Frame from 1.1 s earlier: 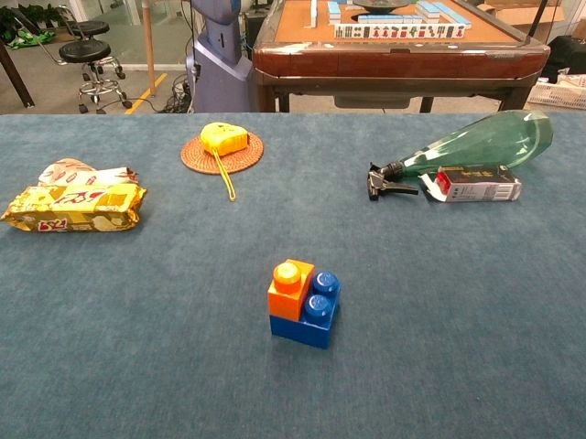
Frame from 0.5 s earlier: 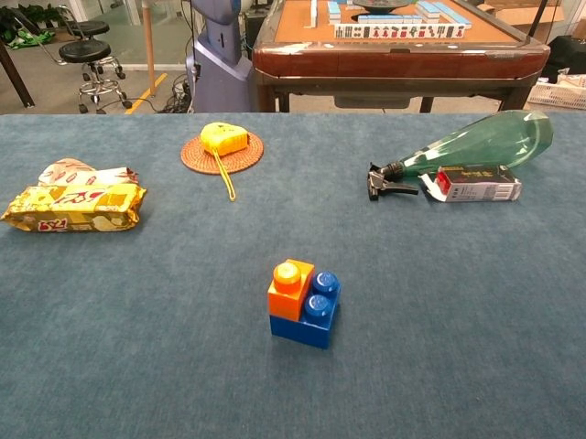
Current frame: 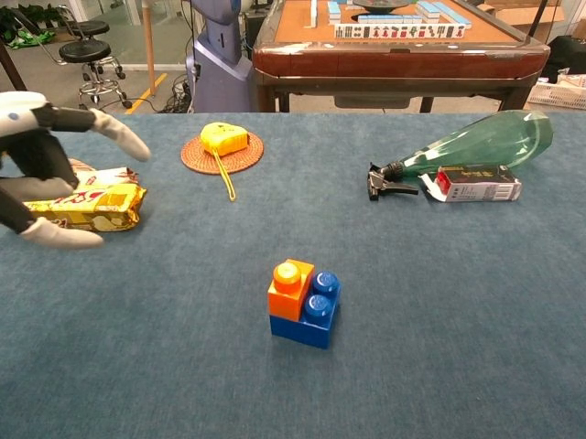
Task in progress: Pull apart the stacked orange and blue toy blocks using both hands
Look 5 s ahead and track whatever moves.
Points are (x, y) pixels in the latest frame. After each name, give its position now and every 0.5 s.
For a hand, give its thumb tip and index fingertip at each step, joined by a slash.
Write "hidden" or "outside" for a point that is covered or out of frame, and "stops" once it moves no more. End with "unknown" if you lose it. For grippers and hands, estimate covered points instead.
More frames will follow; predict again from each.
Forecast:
orange toy block: (290, 290) (290, 290) (290, 290) (290, 290) (290, 290) (290, 290) (291, 290) (290, 278) (275, 231) (266, 166) (270, 125)
blue toy block: (306, 311) (306, 311) (306, 311) (306, 311) (306, 311) (306, 311) (306, 310) (306, 296) (293, 250) (288, 189) (294, 153)
left robot hand: (101, 241)/(147, 157) (207, 279)/(254, 205) (263, 299)/(304, 232) (278, 299)/(307, 247) (280, 294)/(300, 256) (284, 293)/(299, 262) (287, 295)/(299, 266) (288, 281)/(296, 252) (275, 230)/(279, 204) (268, 159)/(268, 137) (272, 113)/(269, 93)

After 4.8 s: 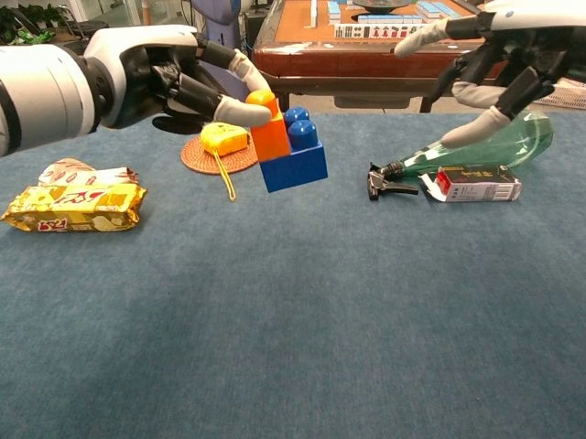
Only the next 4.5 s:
orange toy block: (268, 127) (274, 123) (275, 128) (274, 134) (268, 128) (240, 192) (269, 263) stops
blue toy block: (292, 154) (298, 151) (297, 156) (301, 162) (313, 182) (360, 191) (309, 230) (324, 226) stops
left robot hand: (269, 115)/(266, 95) (277, 111)/(274, 91) (277, 117)/(274, 97) (274, 124)/(272, 104) (266, 117)/(263, 97) (242, 187)/(241, 166) (215, 203)/(225, 129) (13, 180)/(27, 120) outside outside
right robot hand: (443, 141)/(396, 52) (363, 162)/(335, 79) (333, 170)/(318, 118) (325, 173)/(317, 136) (337, 191)/(328, 154) (384, 205)/(368, 156) (432, 178)/(399, 75) (571, 88)/(548, 41) outside outside

